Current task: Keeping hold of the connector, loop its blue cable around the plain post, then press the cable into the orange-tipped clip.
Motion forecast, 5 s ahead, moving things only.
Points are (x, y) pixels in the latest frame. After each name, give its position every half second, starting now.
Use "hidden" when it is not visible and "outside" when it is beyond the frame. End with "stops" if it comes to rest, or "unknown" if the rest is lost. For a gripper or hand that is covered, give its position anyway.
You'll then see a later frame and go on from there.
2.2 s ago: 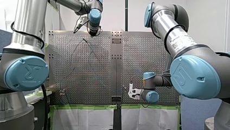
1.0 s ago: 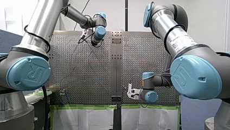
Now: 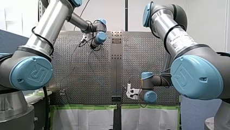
robot's left gripper: (93, 46) (93, 50) (92, 51) (91, 53) (91, 55) (92, 59) (92, 63) (90, 63) (93, 68) (96, 73) (99, 81)

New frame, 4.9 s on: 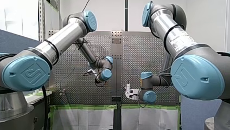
robot's left gripper: (98, 81) (99, 84) (101, 89) (104, 94) (106, 96) (107, 102) (112, 100) (116, 100) (117, 97) (113, 97) (109, 97)

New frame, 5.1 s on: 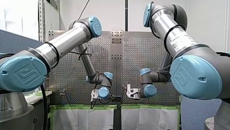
blue cable with connector: (100, 80) (100, 80) (101, 81) (103, 81) (105, 81) (106, 82) stops
robot's left gripper: (108, 96) (108, 96) (112, 98) (115, 96) (116, 93) (116, 91) (118, 89) (119, 86) (117, 86) stops
robot's right gripper: (135, 96) (136, 96) (139, 96) (141, 94) (147, 94) (148, 93) (149, 92) (149, 90) (150, 87) stops

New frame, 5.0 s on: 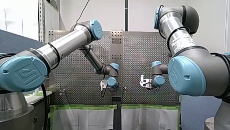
robot's left gripper: (116, 85) (116, 86) (116, 87) (116, 88) (118, 89) (119, 87) (120, 90) (120, 90) (118, 89) stops

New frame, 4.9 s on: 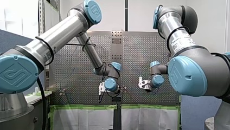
robot's right gripper: (148, 89) (149, 90) (148, 88) (146, 93) (143, 96) (143, 94) (141, 85) (142, 84) (140, 85) (138, 86) (136, 86)

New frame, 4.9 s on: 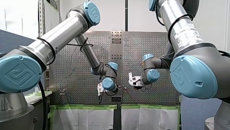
robot's left gripper: (116, 89) (116, 88) (116, 88) (111, 84) (112, 81) (113, 78) (113, 74) (108, 76) (110, 74) (107, 76) (110, 74)
robot's right gripper: (136, 86) (136, 86) (136, 86) (139, 86) (138, 86) (139, 88) (138, 90) stops

